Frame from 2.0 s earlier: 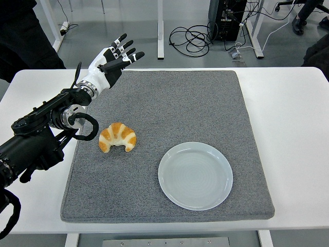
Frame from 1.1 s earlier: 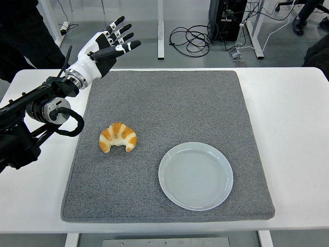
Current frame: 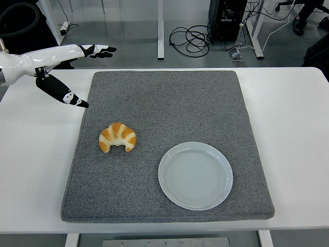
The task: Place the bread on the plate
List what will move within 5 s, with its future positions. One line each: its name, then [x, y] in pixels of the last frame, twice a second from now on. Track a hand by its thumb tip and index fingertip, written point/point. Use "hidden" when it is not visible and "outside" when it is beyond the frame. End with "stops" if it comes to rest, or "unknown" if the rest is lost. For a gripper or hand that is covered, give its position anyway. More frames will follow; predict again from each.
croissant bread: [118, 137] [118, 137] [118, 137] [120, 136] [121, 135] [120, 135] [120, 135] [121, 136] [121, 136] [121, 136] [122, 130]
white and black robot hand: [88, 106]/[116, 49] [87, 141]/[121, 94] [97, 153]/[130, 116] [108, 152]/[138, 116] [118, 159]/[148, 122] [118, 151]/[146, 114] [117, 148]/[143, 111] [121, 148]/[146, 111] [121, 147]/[146, 112] [122, 147]/[145, 121] [126, 139]/[139, 127]

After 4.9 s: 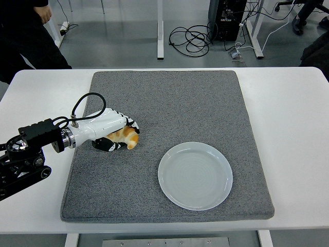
croissant bread: [121, 135] [123, 104] [125, 64] [124, 52] [174, 79] [223, 119] [227, 150] [215, 161] [204, 170] [203, 175] [200, 168]
white and black robot hand: [125, 144]/[139, 133] [127, 113]/[141, 101] [131, 76]/[146, 63] [130, 65]/[146, 51] [177, 89]/[195, 78] [224, 127]/[244, 120] [226, 156]/[247, 153] [214, 166]/[234, 164] [203, 176]/[222, 173] [202, 181]/[221, 179] [200, 175]/[229, 168]

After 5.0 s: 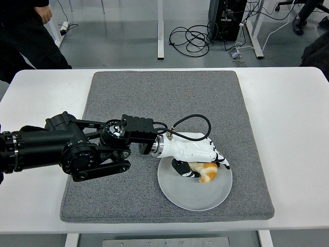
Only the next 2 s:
white and black robot hand: [200, 175]/[229, 168] [184, 176]/[234, 157] [194, 146]/[247, 121] [203, 113]/[261, 79] [179, 72]/[201, 24]

